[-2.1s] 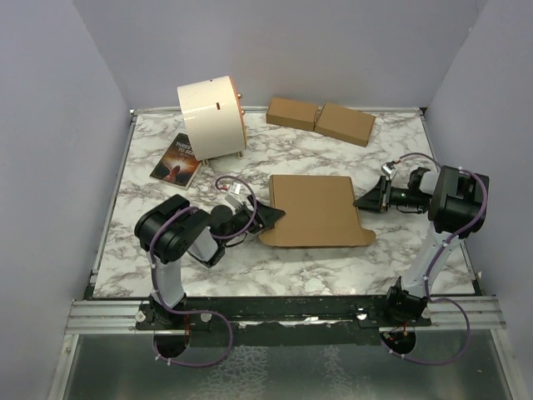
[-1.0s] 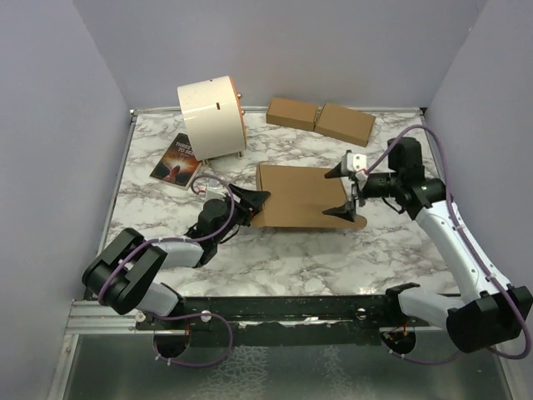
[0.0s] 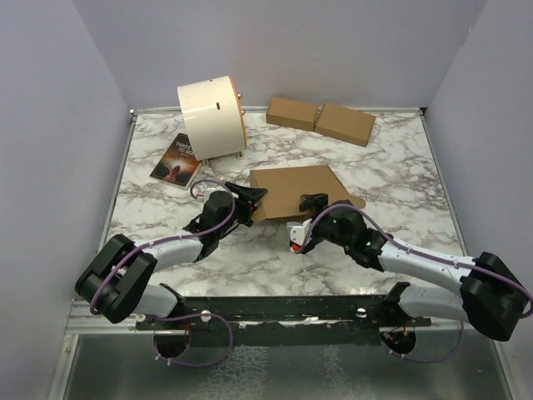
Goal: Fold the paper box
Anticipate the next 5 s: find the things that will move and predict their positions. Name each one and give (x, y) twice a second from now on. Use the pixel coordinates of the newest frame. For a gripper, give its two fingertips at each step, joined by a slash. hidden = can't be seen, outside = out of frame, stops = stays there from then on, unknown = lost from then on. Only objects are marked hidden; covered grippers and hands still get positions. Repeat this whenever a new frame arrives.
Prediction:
brown cardboard box: (300, 193) (298, 191) (292, 187) (289, 185) (286, 185) (288, 183) (299, 176) (306, 191) (305, 209) (303, 220) (301, 221)
robot's left gripper: (262, 206)/(265, 190) (262, 206)/(265, 190) (259, 204)/(263, 184) (241, 201)/(247, 182) (205, 189)/(221, 173) (190, 191)/(212, 182) (205, 201)/(227, 196) (231, 209)/(250, 207) (240, 213)/(259, 209) (249, 216)/(271, 211) (248, 214)/(272, 211)
robot's right gripper: (301, 224)/(301, 196) (300, 212)/(301, 195) (299, 210)/(302, 192) (296, 204)/(300, 186) (300, 206)/(304, 187) (298, 192)/(304, 172) (307, 178)/(314, 165) (324, 173)/(327, 173) (319, 194)/(321, 201) (310, 204)/(312, 211) (308, 209)/(314, 215)

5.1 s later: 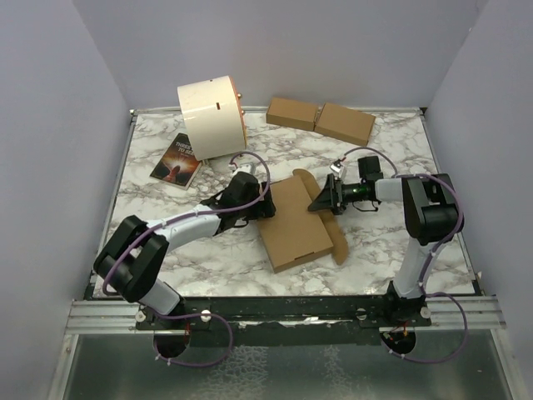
brown cardboard box: (301, 221) (301, 217) (283, 215) (268, 213) (269, 213) (269, 213) (270, 212) (270, 212) (270, 211) stops
robot's left gripper: (249, 212)/(273, 209) (250, 205)/(274, 204) (242, 197)/(266, 197) (227, 190)/(253, 190) (219, 186)/(246, 187) (227, 204)/(249, 205) (239, 207)/(257, 205) (243, 216)/(261, 214) stops
robot's right gripper: (309, 208)/(315, 213) (334, 201)/(339, 200) (315, 217)/(316, 216) (292, 231)/(293, 228) (309, 206)/(311, 196) (312, 232)/(305, 200) (310, 275)/(296, 252) (299, 273)/(288, 258) (294, 267)/(289, 260) (293, 262)/(291, 258) (294, 249)/(294, 247)

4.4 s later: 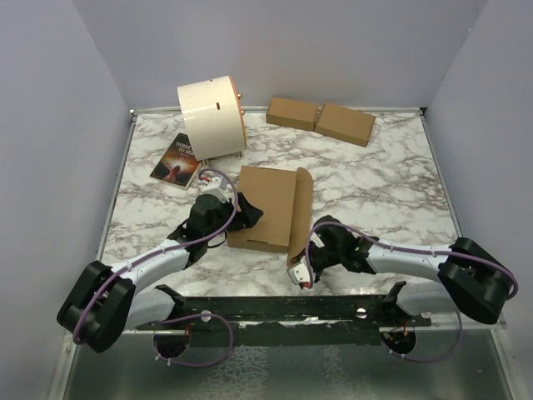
brown cardboard box: (271, 211) (270, 208) (270, 205) (270, 203) (270, 203) (269, 202) (269, 202) (268, 202) (268, 202) (280, 206) (302, 212)
robot's left gripper: (243, 214)/(261, 212) (243, 213)/(261, 211) (243, 212)/(261, 210) (243, 211)/(261, 209) (243, 210)/(262, 208) (243, 210)/(262, 208) (243, 208)/(263, 207) (233, 207)/(255, 206) (221, 200)/(243, 198) (241, 190)/(259, 195) (291, 180)/(299, 197)
robot's right gripper: (293, 264)/(291, 260) (294, 251)/(293, 248) (295, 244)/(295, 243) (298, 241)/(298, 239) (297, 239)/(296, 238) (294, 239)/(294, 238) (291, 241)/(290, 237) (296, 241)/(295, 229) (322, 199)/(322, 198) (339, 191)/(340, 189) (347, 186)/(349, 184)

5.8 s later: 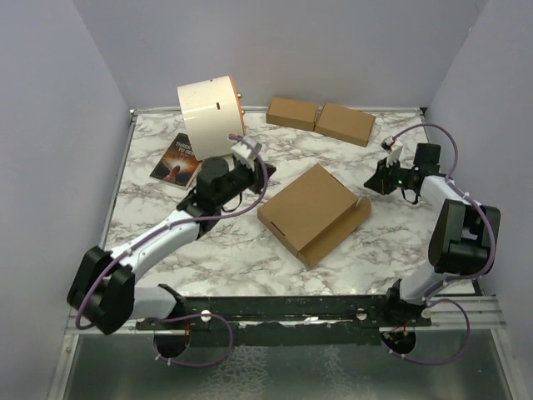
brown cardboard box: (314, 214) (315, 211) (315, 207) (316, 206) (316, 206) (316, 206) (316, 206) (316, 206) (310, 211) (302, 217) (301, 217)
robot's left gripper: (275, 168)/(276, 169) (265, 222)/(266, 222) (266, 192)/(270, 193) (272, 175)/(277, 177) (260, 161)/(277, 182) (295, 212)/(287, 241) (294, 215)/(284, 242) (278, 214)/(286, 236) (263, 236)/(277, 245) (253, 238)/(274, 233) (257, 247)/(274, 229)
robot's right gripper: (365, 184)/(366, 184) (357, 186)/(357, 185) (357, 200)/(357, 199) (356, 211)/(357, 210) (357, 213)/(358, 210) (351, 213)/(352, 208) (359, 200)/(361, 197) (370, 177)/(371, 177) (358, 193)/(358, 192) (348, 209)/(348, 208) (352, 201)/(353, 195)

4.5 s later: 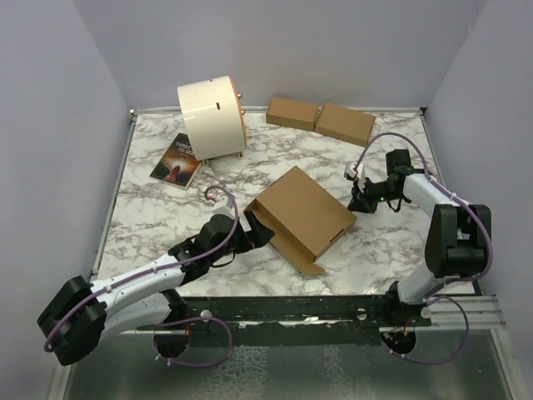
brown cardboard box: (301, 217) (301, 217) (301, 217) (302, 215) (304, 211) (307, 208) stops
robot's left gripper: (253, 238)/(273, 233) (257, 246)/(274, 228) (261, 236)/(274, 215) (265, 232)/(275, 213) (267, 222)/(276, 203) (268, 217)/(276, 200) (268, 217)/(276, 200) (269, 217)/(277, 200) stops
robot's right gripper: (348, 209)/(348, 208) (352, 200)/(353, 195) (342, 226)/(340, 200) (336, 259)/(324, 228) (331, 246)/(323, 222) (318, 272)/(305, 253) (308, 273)/(298, 260) (308, 267)/(303, 258) (304, 260)/(302, 258) (301, 258)/(300, 256) (300, 258)/(299, 257)

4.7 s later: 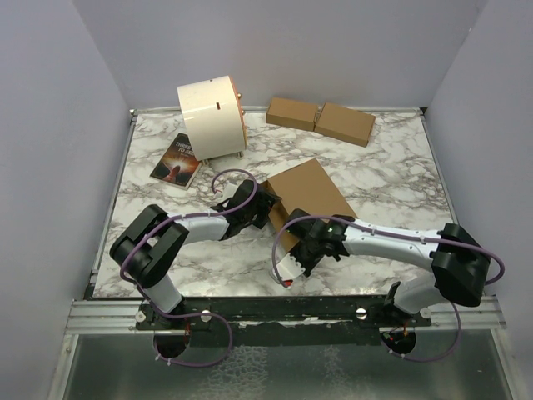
robot's left gripper: (272, 215)/(279, 199) (272, 214)/(280, 199) (273, 214)/(281, 199) (273, 214)/(281, 199) (271, 217)/(279, 202) (271, 218)/(279, 203) (269, 218)/(277, 203) (265, 224)/(273, 208) (258, 222)/(268, 201) (252, 224)/(267, 203) (257, 219)/(273, 200)

